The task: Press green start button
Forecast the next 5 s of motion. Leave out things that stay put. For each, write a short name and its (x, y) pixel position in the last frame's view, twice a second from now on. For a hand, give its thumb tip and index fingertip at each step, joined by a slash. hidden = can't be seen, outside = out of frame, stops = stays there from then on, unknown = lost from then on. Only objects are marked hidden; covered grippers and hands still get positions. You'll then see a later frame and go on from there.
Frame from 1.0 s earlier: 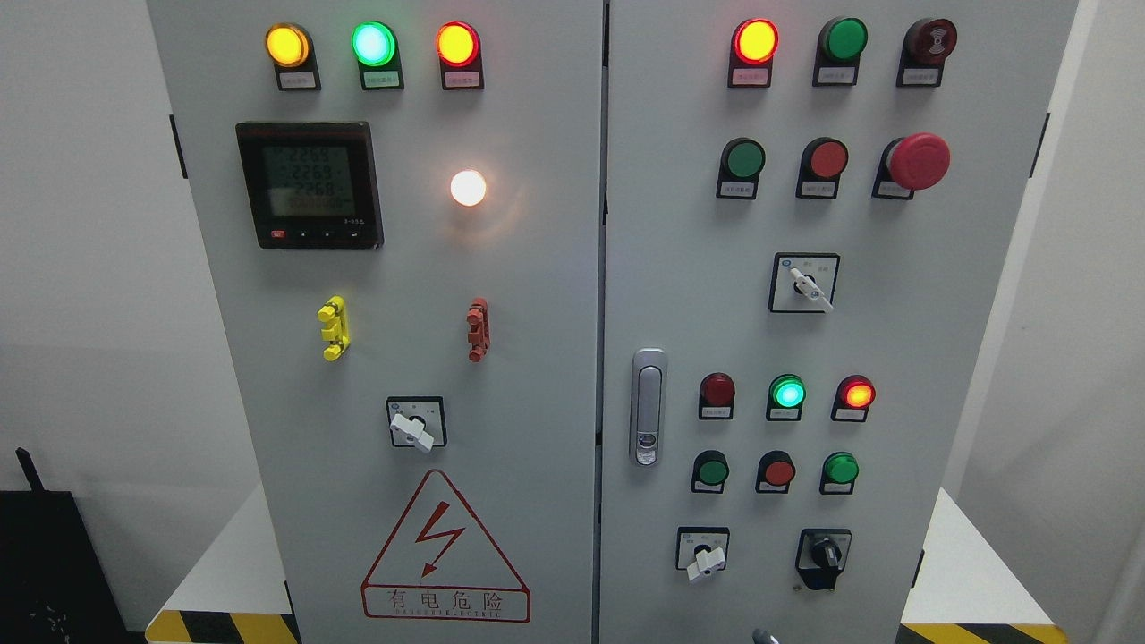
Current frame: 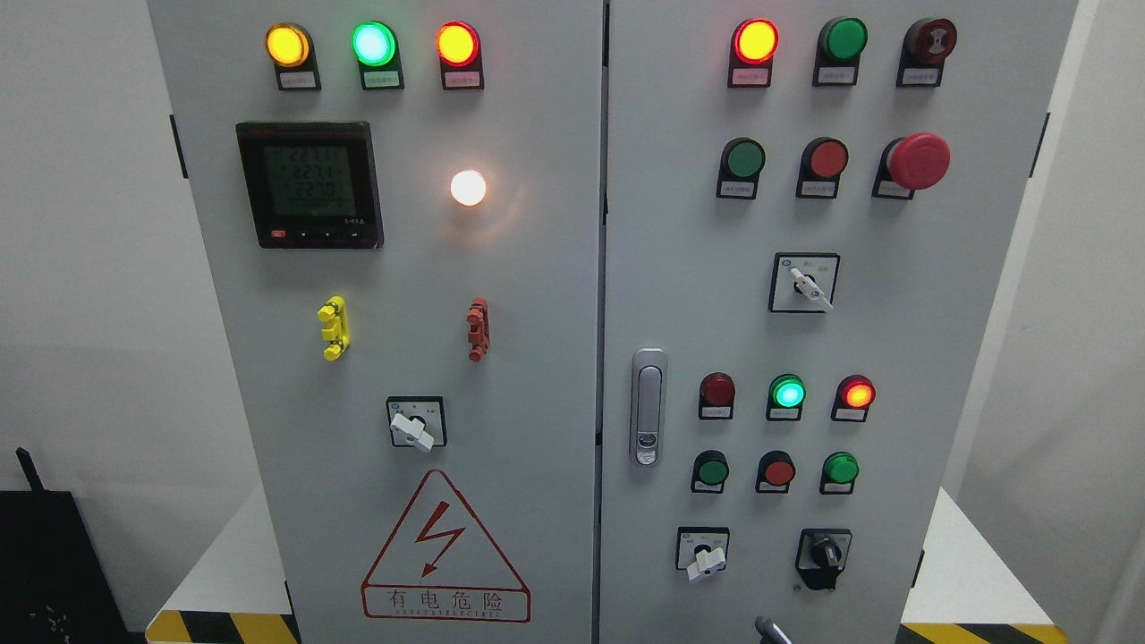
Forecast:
five-fingered robot hand: (737, 642)/(760, 621) (733, 642)/(769, 589) (729, 642)/(775, 558) (726, 639)/(769, 532) (720, 614)/(759, 510) (705, 591)/(742, 495) (693, 575)/(726, 482) (686, 568)/(717, 477) (682, 563)/(713, 472) stops

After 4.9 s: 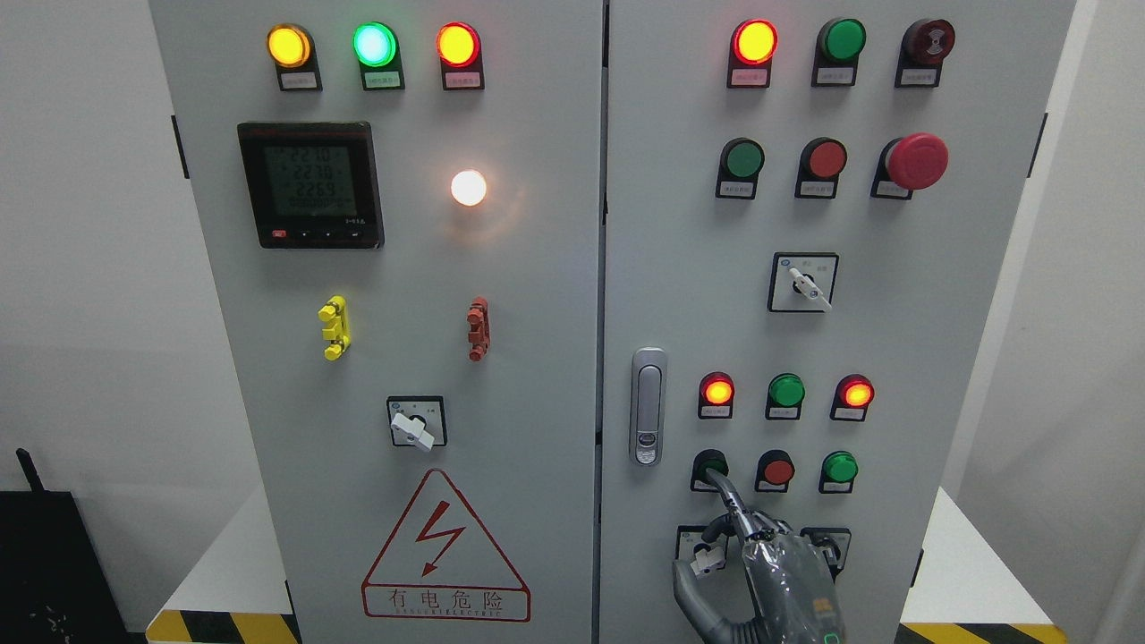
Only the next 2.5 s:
five-fingered robot hand: (680, 562)/(709, 471) (683, 565)/(712, 476) (699, 574)/(728, 490) (723, 596)/(751, 510) (736, 614)/(762, 528) (741, 633)/(764, 537)

